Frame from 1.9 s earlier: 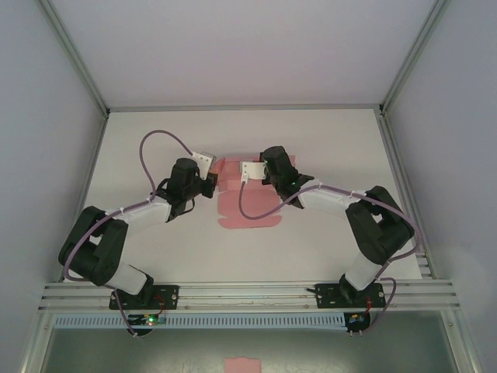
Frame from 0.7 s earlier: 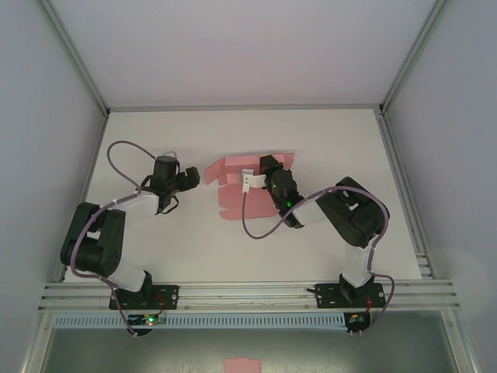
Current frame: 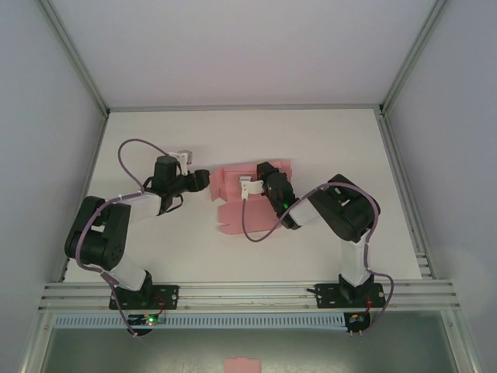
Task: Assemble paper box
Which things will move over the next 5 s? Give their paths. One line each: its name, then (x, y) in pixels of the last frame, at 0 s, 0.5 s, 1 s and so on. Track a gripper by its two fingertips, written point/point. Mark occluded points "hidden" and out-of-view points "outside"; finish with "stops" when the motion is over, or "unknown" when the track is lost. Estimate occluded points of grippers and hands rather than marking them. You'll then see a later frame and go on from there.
pink paper box: (251, 194) (253, 194) (255, 195) (254, 195) (253, 191) (251, 189) (249, 188) (249, 184) (251, 180) (251, 180) (250, 170)
robot's left gripper: (196, 173)/(210, 172) (212, 182)/(225, 185) (221, 184)/(233, 188) (224, 187)/(235, 192) (228, 181)/(238, 186) (224, 180)/(235, 185) (226, 177)/(236, 182) (230, 170)/(232, 171) (229, 164)/(230, 164) (225, 164)/(226, 164) (228, 154)/(229, 154)
robot's right gripper: (259, 164)/(259, 164) (258, 162)/(258, 162) (261, 164)/(261, 164) (263, 169)/(263, 169) (262, 168)/(262, 168) (260, 165)/(260, 165) (260, 168)/(260, 167) (262, 165)/(262, 165) (261, 164)/(261, 164) (257, 164)/(257, 164) (251, 167)/(260, 142)

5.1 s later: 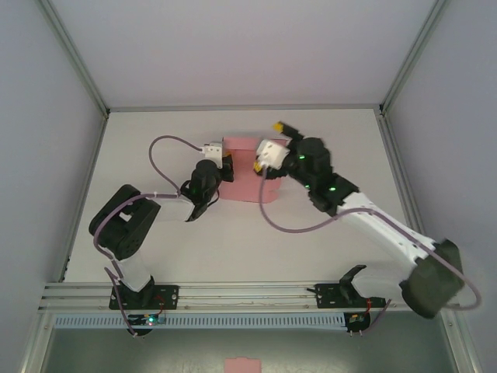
pink paper box: (249, 168) (256, 180) (252, 179) (249, 177) (248, 180) (236, 172) (235, 175) (238, 178) (239, 178) (235, 177) (235, 180)
robot's left gripper: (229, 152)/(229, 152) (240, 160)/(240, 160) (244, 151)/(244, 151) (238, 149)/(239, 149) (234, 157)/(234, 157) (209, 158)/(209, 158) (210, 158)/(210, 158) (218, 161)/(218, 161) (224, 161)/(224, 161) (222, 155)/(224, 155) (217, 155)/(221, 156)
robot's right gripper: (257, 157)/(273, 128) (304, 109)/(332, 96) (261, 153)/(280, 136) (258, 149)/(280, 134) (254, 151)/(275, 138) (294, 162)/(318, 147) (268, 180)/(283, 159) (270, 159)/(280, 146) (267, 160)/(267, 160) (263, 166)/(263, 165) (266, 166)/(267, 166)

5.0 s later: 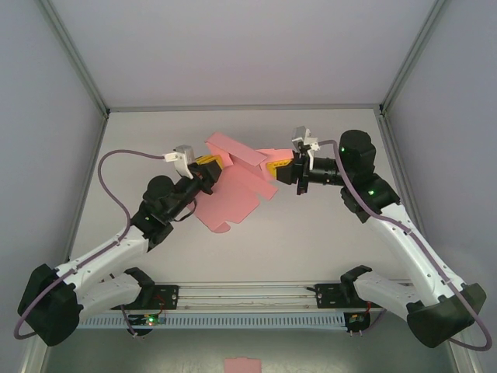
pink paper box: (235, 180) (235, 180) (236, 180) (234, 169) (234, 176) (236, 179) (237, 180) (240, 185) (241, 188) (242, 180) (240, 171)
robot's left gripper: (217, 155)/(220, 156) (221, 157)/(227, 160) (226, 159)/(226, 159) (210, 145)/(211, 146) (214, 162)/(215, 162) (217, 164)/(217, 164) (219, 164)/(221, 164) (222, 164)/(226, 165) (226, 164)/(226, 164) (230, 150)/(231, 150) (222, 142)/(223, 142)
robot's right gripper: (266, 166)/(266, 166) (268, 170)/(268, 169) (269, 173)/(269, 172) (279, 160)/(302, 132) (249, 152)/(253, 128) (244, 149)/(244, 148) (243, 151)/(243, 150) (246, 154)/(246, 154) (247, 157)/(247, 156) (252, 150)/(252, 149) (249, 143)/(250, 140)

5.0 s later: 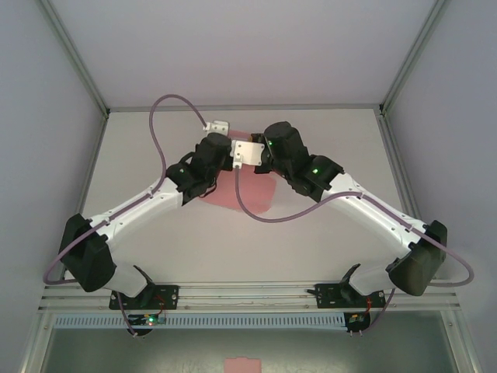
pink paper box: (240, 171) (231, 191) (228, 197) (231, 196) (231, 198) (231, 201) (232, 200) (233, 193) (228, 176) stops
robot's left gripper: (222, 142)/(223, 143) (210, 162)/(211, 162) (212, 166)/(213, 167) (216, 165)/(217, 165) (217, 169)/(218, 169) (219, 171)/(221, 171) (221, 173)/(222, 173) (215, 165)/(216, 165) (199, 158)/(201, 158) (199, 155)/(200, 155) (199, 153)/(200, 153)
robot's right gripper: (249, 144)/(250, 139) (266, 155)/(282, 120) (269, 170)/(279, 135) (261, 178)/(262, 143) (265, 185)/(262, 151) (273, 186)/(271, 152) (254, 185)/(256, 153) (259, 175)/(265, 142) (284, 165)/(311, 146) (272, 164)/(291, 159) (260, 159)/(280, 153)

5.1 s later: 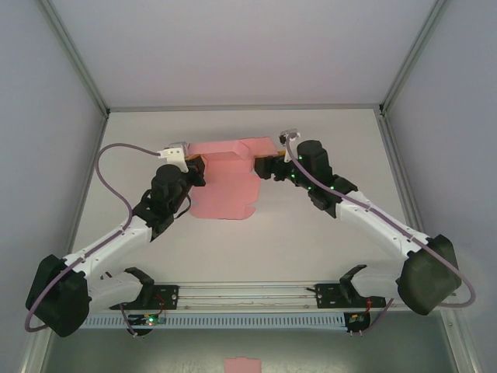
pink paper box: (228, 175) (223, 172) (223, 175) (225, 187) (222, 186) (219, 184) (218, 182) (219, 182) (224, 180) stops
robot's left gripper: (200, 154)/(201, 154) (194, 154)/(195, 154) (193, 160)/(194, 160) (204, 166)/(205, 166) (205, 161)/(206, 161) (197, 165)/(198, 165) (194, 165)/(195, 164) (198, 165)/(199, 164) (201, 166)/(202, 166) stops
robot's right gripper: (256, 159)/(276, 154) (241, 150)/(264, 148) (268, 154)/(295, 148) (292, 145)/(308, 140) (246, 175)/(256, 163) (230, 167)/(241, 158) (249, 166)/(262, 156) (244, 166)/(251, 160) (252, 153)/(252, 153) (261, 146)/(262, 145) (274, 155)/(292, 146)

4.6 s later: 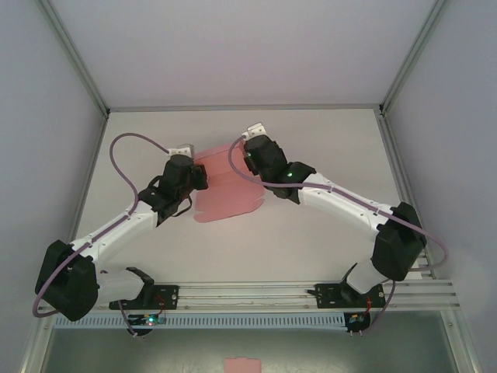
pink paper box: (225, 181) (225, 182) (225, 183) (225, 184) (224, 185) (224, 186) (226, 185) (231, 179) (235, 173) (236, 176) (236, 179)
robot's left gripper: (203, 167)/(204, 167) (202, 167)/(203, 167) (206, 166)/(207, 166) (204, 165)/(205, 165) (202, 168)/(203, 168) (200, 167)/(202, 167) (202, 168)/(203, 168) (205, 169)/(206, 169) (211, 161)/(212, 161) stops
robot's right gripper: (259, 147)/(263, 145) (296, 146)/(315, 140) (265, 164)/(271, 159) (240, 171)/(247, 162) (234, 172)/(245, 161) (231, 175)/(243, 164) (235, 168)/(246, 160) (247, 154)/(248, 153) (256, 138)/(257, 137) (255, 151)/(274, 141) (265, 155)/(285, 140)

